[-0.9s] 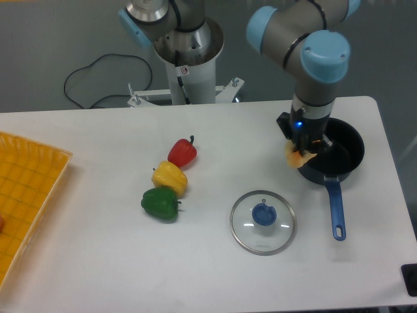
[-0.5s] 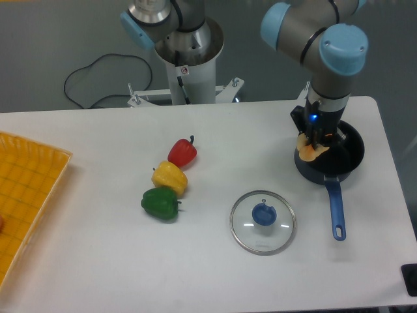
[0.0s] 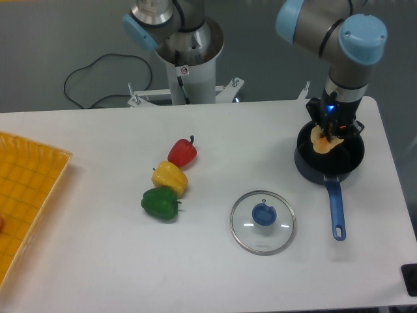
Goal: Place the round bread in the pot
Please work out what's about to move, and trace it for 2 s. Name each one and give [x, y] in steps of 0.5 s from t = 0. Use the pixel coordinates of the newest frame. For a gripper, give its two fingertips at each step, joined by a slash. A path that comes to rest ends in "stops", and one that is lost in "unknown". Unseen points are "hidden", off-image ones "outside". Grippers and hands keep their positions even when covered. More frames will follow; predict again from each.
round bread: [326, 140] [336, 148] [333, 166] [324, 148] [325, 156]
gripper: [329, 138]/[325, 136] [338, 148]/[333, 145] [350, 160]/[326, 141] [350, 155]/[323, 133] [349, 142]/[321, 122]

